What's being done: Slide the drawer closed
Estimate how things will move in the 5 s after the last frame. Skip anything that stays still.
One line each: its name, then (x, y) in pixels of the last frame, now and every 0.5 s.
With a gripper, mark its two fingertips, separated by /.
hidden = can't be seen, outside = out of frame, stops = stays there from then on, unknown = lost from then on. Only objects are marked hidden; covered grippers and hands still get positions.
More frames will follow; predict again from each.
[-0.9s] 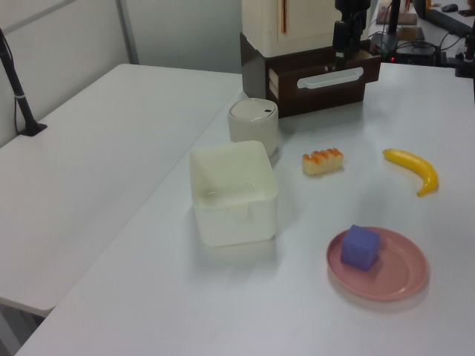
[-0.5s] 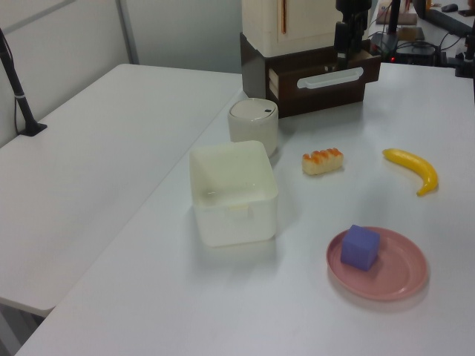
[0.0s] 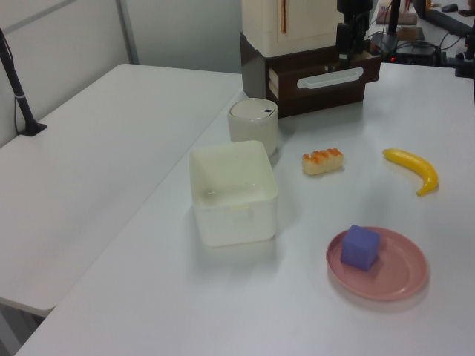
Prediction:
dark brown drawer with white handle: (324, 75) (324, 75) (324, 75) (324, 75) (324, 75) (324, 75) (324, 75) (324, 75) (321, 71) (318, 66) (317, 65)
gripper: (356, 52)/(344, 66) (356, 52)/(344, 66) (354, 59)/(344, 72) (349, 70)/(349, 71) (351, 74)/(351, 74) (350, 84)/(350, 84) (342, 94)/(342, 95) (334, 86)/(334, 86) (331, 87)/(330, 87) (329, 78)/(328, 78) (326, 79)/(326, 79)

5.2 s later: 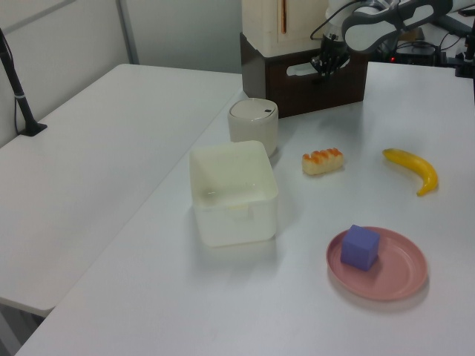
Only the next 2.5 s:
gripper: (325, 78)/(325, 78) (325, 78)/(325, 78) (319, 78)/(319, 78) (335, 70)/(335, 71) (353, 61)/(348, 69) (360, 50)/(348, 66)

